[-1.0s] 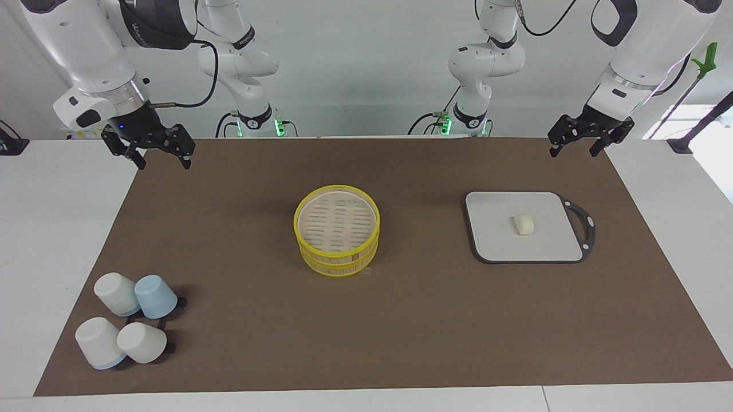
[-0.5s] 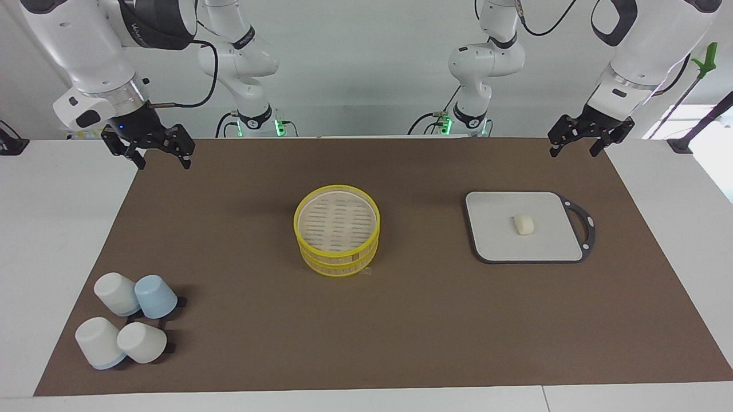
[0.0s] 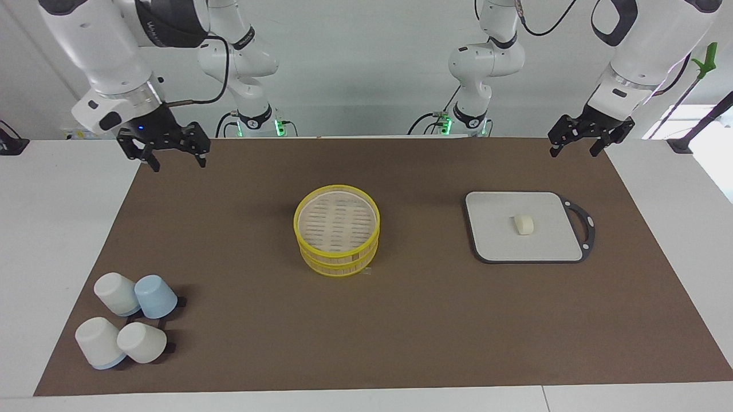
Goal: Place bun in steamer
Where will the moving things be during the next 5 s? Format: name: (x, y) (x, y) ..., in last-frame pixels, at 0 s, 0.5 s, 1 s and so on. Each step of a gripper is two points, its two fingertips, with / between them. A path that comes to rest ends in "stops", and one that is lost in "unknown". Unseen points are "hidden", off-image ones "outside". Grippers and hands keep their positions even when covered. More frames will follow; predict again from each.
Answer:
yellow-rimmed steamer lid: (337, 225) (337, 225) (337, 225) (337, 225) (336, 224) (315, 216) (249, 210) (182, 210) (157, 209) stops
small white bun: (523, 224) (523, 224) (523, 224) (523, 224) (523, 224) (524, 225) (518, 226) (479, 226) (414, 218) (357, 220) (343, 233)
robot's left gripper: (556, 155)/(593, 154) (556, 155)/(593, 154) (545, 170)/(581, 169) (519, 203)/(550, 202) (512, 219)/(541, 219) (511, 224)/(537, 223) (521, 226)/(525, 226) (499, 225)/(503, 224) (399, 216)/(403, 215) (345, 225)/(349, 224) (335, 235)/(345, 234)
robot's right gripper: (164, 170)/(207, 166) (313, 193)/(351, 191) (359, 209)/(392, 208) (358, 214)/(390, 213) (370, 217)/(378, 217) (365, 211)/(369, 211) (291, 203)/(295, 203) (214, 194)/(218, 193) (202, 192)/(206, 191) stops

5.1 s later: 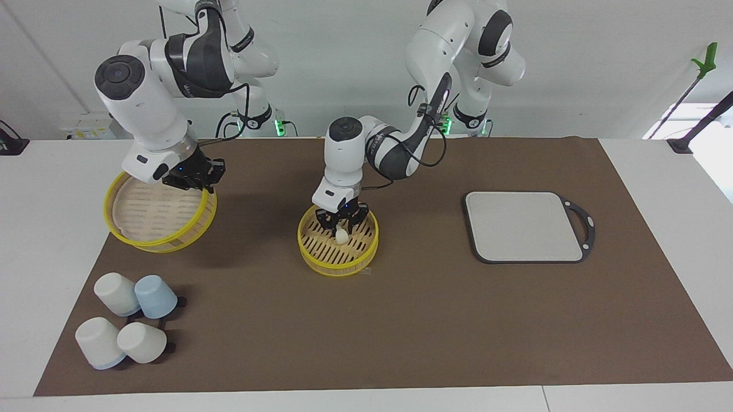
yellow-rimmed steamer lid: (160, 209) (163, 210) (194, 210) (302, 205) (334, 223) (337, 224) stops
robot's left gripper: (334, 236)/(347, 233) (340, 224)/(372, 218) (438, 204)/(472, 194) (541, 176)/(576, 168) (553, 158)/(590, 153) (545, 154)/(581, 150) stops
robot's right gripper: (207, 192)/(211, 191) (207, 192)/(211, 191) (245, 197)/(248, 196) (350, 198)/(353, 198) (373, 219)/(376, 218) (379, 218)/(383, 217) (381, 221)/(386, 220) (377, 220)/(384, 219) (366, 219)/(386, 217) (301, 212)/(338, 213) (211, 181)/(252, 182)

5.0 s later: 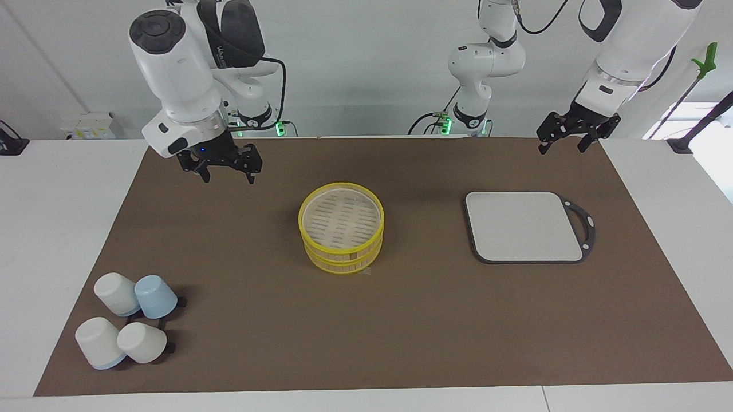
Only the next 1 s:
robot's right gripper: (212, 181)/(253, 182) (202, 169)/(242, 171) (172, 174)/(212, 177)

